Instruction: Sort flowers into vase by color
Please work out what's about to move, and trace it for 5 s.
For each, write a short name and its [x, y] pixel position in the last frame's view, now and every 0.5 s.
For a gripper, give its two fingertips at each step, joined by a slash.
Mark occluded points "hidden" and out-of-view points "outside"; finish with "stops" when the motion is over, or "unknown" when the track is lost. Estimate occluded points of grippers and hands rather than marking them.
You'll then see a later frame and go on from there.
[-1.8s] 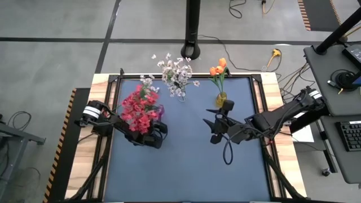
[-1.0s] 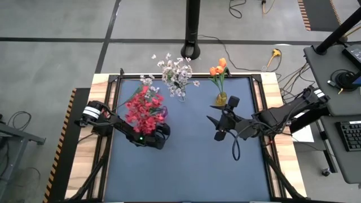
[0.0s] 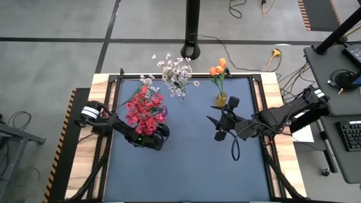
robot's left gripper: [158, 113]/[163, 116] [155, 118]/[161, 122] [137, 141]/[141, 146] [122, 134]/[126, 140] [122, 132]/[124, 136] [121, 105]/[123, 108] [109, 95]/[111, 97] [115, 102]/[117, 104] [119, 103]/[121, 105] [121, 100]/[124, 103] [120, 102]/[124, 107]

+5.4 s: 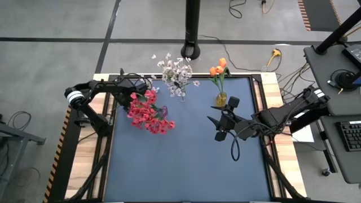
white flower bunch: [141, 90] [141, 90] [140, 88] [137, 77] [123, 51] [103, 40] [103, 67] [114, 107] [147, 145] [170, 158] [182, 148]
robot's left gripper: [121, 103]/[123, 107] [121, 104]/[123, 105] [122, 104]/[122, 104] [121, 98]/[121, 98] [116, 73]/[117, 73] [121, 66]/[121, 66] [136, 88]/[136, 88] [142, 113]/[142, 114] [161, 142]/[161, 142] [179, 153]/[179, 153] [188, 145]/[188, 145]
robot's right gripper: [208, 116]/[211, 107] [208, 116]/[211, 107] [208, 116]/[211, 107] [208, 116]/[211, 107] [208, 116]/[211, 107] [208, 116]/[211, 107] [208, 116]/[211, 107] [208, 116]/[211, 107] [206, 119]/[208, 110] [197, 139]/[197, 128] [194, 150]/[192, 139]

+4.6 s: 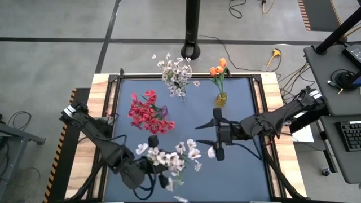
white flower bunch: [174, 159] [183, 145] [188, 143] [188, 146] [195, 133] [201, 119] [201, 99] [199, 81] [190, 78] stops
robot's left gripper: [181, 153]/[181, 153] [189, 143]/[189, 144] [192, 141]/[192, 142] [192, 140]/[192, 141] [188, 140]/[190, 146] [162, 135]/[164, 143] [140, 111]/[144, 119] [128, 98]/[133, 104] stops
robot's right gripper: [196, 140]/[195, 129] [193, 151]/[191, 139] [191, 151]/[189, 140] [190, 146]/[190, 145] [193, 144]/[193, 143] [202, 128]/[202, 127] [199, 110]/[199, 109] [196, 90]/[196, 89] [189, 85]/[189, 84] stops

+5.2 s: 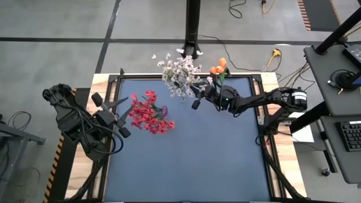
white flower bunch: [188, 78] [190, 75] [187, 77] [185, 77] [185, 77] [185, 77] [185, 76] [179, 75] [178, 74] stops

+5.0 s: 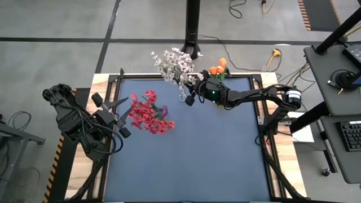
white flower bunch: [180, 72] [178, 70] [179, 72] [181, 73] [182, 73] [183, 75] [184, 76] [184, 79] [183, 78] stops

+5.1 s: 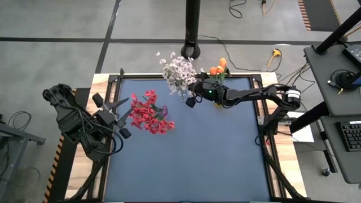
red flower bunch: [150, 113] [150, 113] [150, 113] [150, 113] [150, 113] [150, 113] [150, 113] [149, 113] [149, 112] [147, 112] [142, 110]
robot's left gripper: [130, 99]/[135, 106] [130, 99]/[135, 106] [130, 99]/[135, 106] [130, 100]/[135, 106] [138, 114]/[140, 121] [139, 121]/[141, 128] [142, 127]/[146, 133] [143, 126]/[147, 131] [155, 124]/[158, 129] [158, 119]/[160, 124] [148, 109]/[150, 115]
robot's right gripper: [184, 84]/[184, 84] [183, 85]/[184, 84] [183, 87]/[186, 82] [187, 88]/[190, 82] [198, 93]/[200, 86] [217, 112]/[217, 104] [225, 117]/[224, 111] [221, 119]/[221, 113] stops

